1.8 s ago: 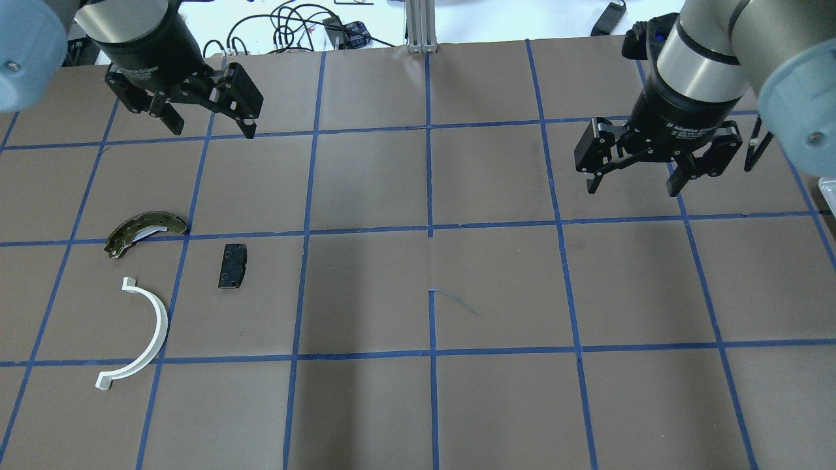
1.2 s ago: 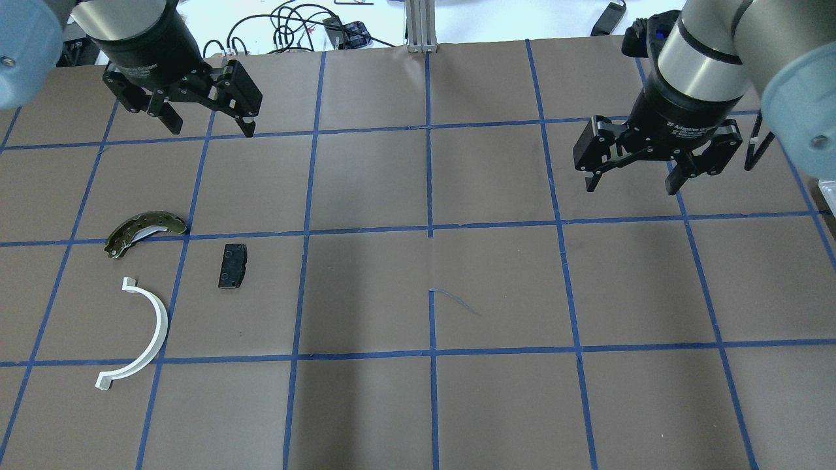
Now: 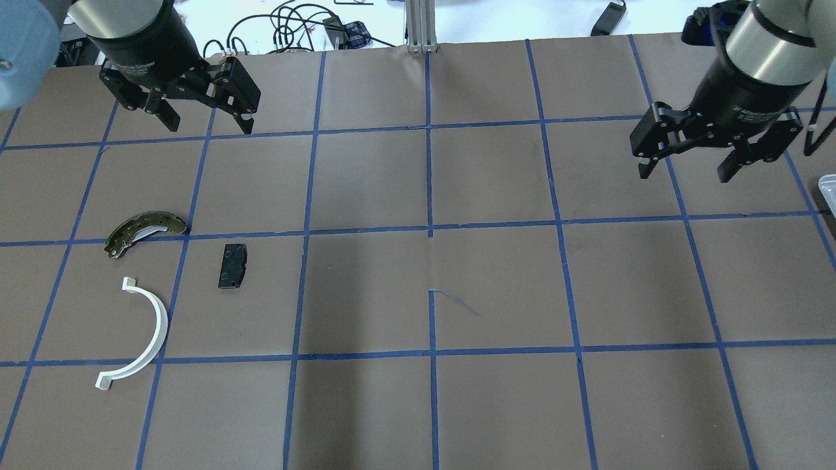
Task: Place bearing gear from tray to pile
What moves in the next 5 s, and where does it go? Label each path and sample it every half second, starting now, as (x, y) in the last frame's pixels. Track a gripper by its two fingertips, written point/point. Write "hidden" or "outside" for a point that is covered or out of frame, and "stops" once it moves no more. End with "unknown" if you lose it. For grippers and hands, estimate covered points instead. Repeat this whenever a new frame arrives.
robot's right gripper: (646, 173)/(719, 177) (755, 169)/(824, 170) outside outside outside outside outside outside outside outside outside

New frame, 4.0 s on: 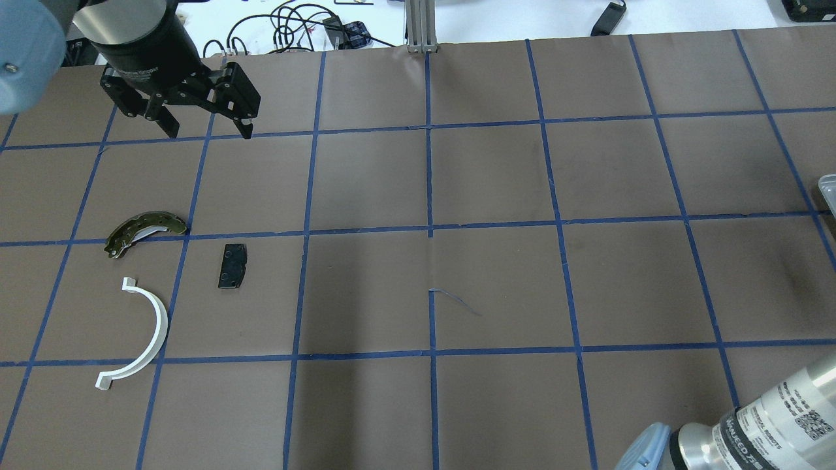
small black bearing gear: hidden hidden hidden hidden hidden (673, 160) (562, 185) (462, 217) (409, 258) (390, 272) (389, 273)
robot's left gripper: (179, 133)/(247, 133) (179, 133)/(247, 133) (179, 132)/(247, 133) (179, 132)/(246, 133) (179, 132)/(246, 133) (178, 131)/(246, 132) (178, 131)/(246, 132) (178, 132)/(246, 132) (186, 137)/(251, 138) (205, 154)/(266, 155) (229, 193)/(285, 193)
robot's right gripper: outside outside outside outside (790, 168)/(801, 166) (668, 159)/(681, 159) (540, 179)/(553, 181) (454, 217)/(466, 220) (401, 260)/(413, 263) (381, 265)/(404, 270) (416, 216)/(464, 225)

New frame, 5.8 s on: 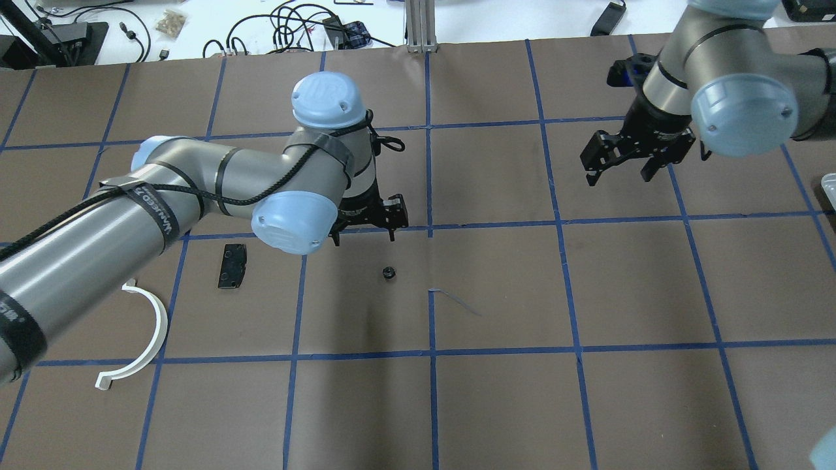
small black bearing gear: (389, 273) (389, 273) (389, 273) (388, 272) (355, 270) (282, 267) (209, 263) (185, 275) (184, 292) (191, 297) (193, 299)
robot's left gripper: (339, 241)/(389, 236) (362, 269)/(408, 263) (363, 271)/(408, 266) (375, 274)/(396, 272) (370, 263)/(385, 262) (295, 242)/(310, 243) (195, 249)/(210, 251) (175, 293)/(190, 293) (181, 295)/(196, 295) (186, 294)/(201, 294) (174, 289)/(209, 290)
robot's right gripper: (594, 182)/(644, 178) (708, 195)/(749, 176) (810, 199)/outside outside outside outside outside outside outside outside outside

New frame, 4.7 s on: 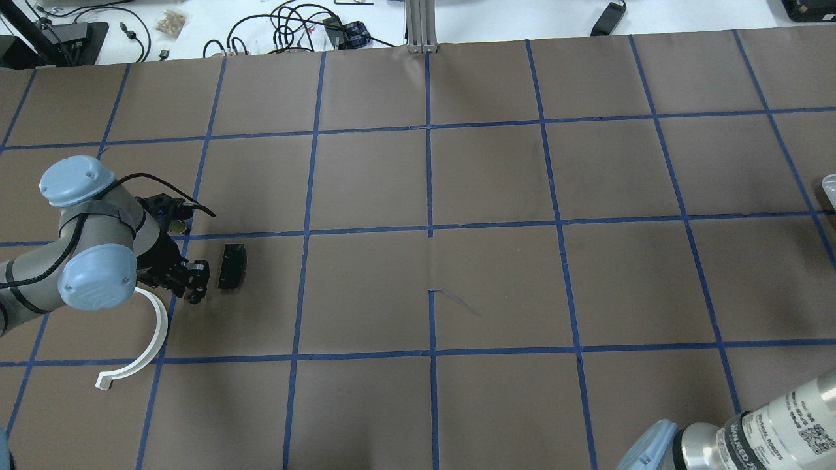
small black bearing gear: hidden hidden (790, 176) (704, 167) (589, 168) (502, 200) (444, 227) (400, 250) (389, 263) stops
robot's left gripper: (185, 293)/(203, 293) (167, 285)/(211, 286) (167, 256)/(214, 258) (176, 221)/(231, 222) (224, 184)/(286, 188) (226, 187)/(293, 194) (224, 186)/(291, 193) (219, 170)/(286, 170) (214, 168)/(282, 167) (220, 173)/(287, 172) (274, 195)/(332, 195)
robot's right gripper: outside outside (814, 186)/(816, 177) (703, 165)/(707, 157) (587, 168)/(593, 161) (496, 201)/(504, 195) (443, 232)/(451, 227) (404, 252)/(413, 246) (384, 262)/(397, 253) (413, 232)/(454, 214) (512, 193)/(560, 187)

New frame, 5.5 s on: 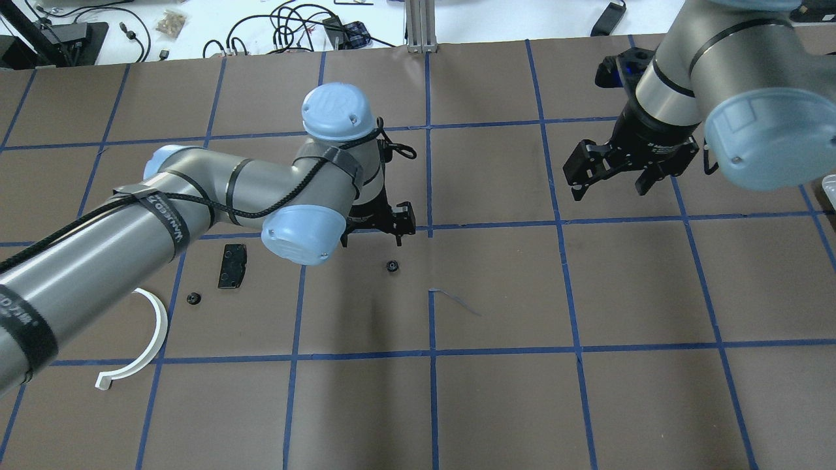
small black bearing gear: (392, 266) (392, 266) (392, 266) (392, 266) (391, 265) (366, 249) (298, 240) (220, 254) (196, 269) stops
robot's left gripper: (347, 241)/(397, 240) (373, 260)/(419, 260) (375, 259)/(420, 260) (373, 266)/(418, 266) (387, 267)/(403, 267) (369, 245)/(381, 244) (292, 238)/(304, 237) (210, 257)/(221, 257) (191, 271)/(202, 272) (190, 274)/(203, 275) (168, 263)/(211, 266)
robot's right gripper: (577, 195)/(637, 191) (605, 190)/(675, 196) (607, 190)/(678, 200) (596, 190)/(668, 199) (601, 189)/(674, 196) (602, 192)/(675, 198) (602, 191)/(676, 198) (601, 191)/(674, 198) (593, 192)/(666, 199) stops

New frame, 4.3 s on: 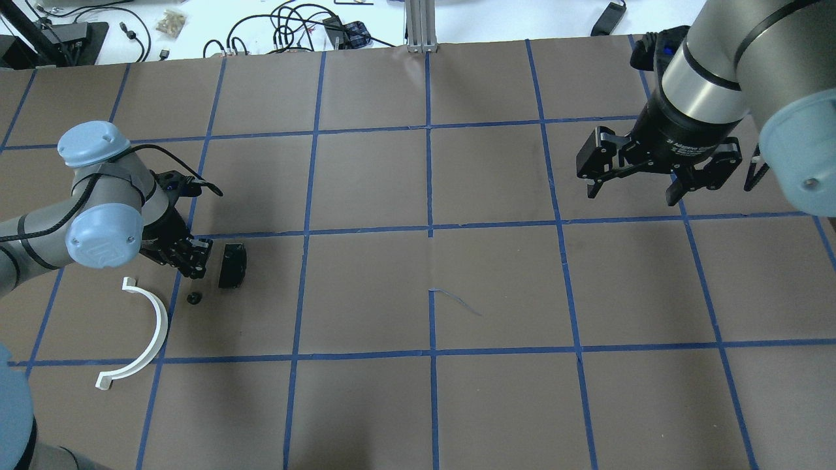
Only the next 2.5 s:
robot's left gripper: (191, 273)/(202, 274) (178, 271)/(211, 273) (154, 248)/(201, 250) (127, 189)/(192, 191) (148, 156)/(217, 158) (202, 136)/(268, 141)

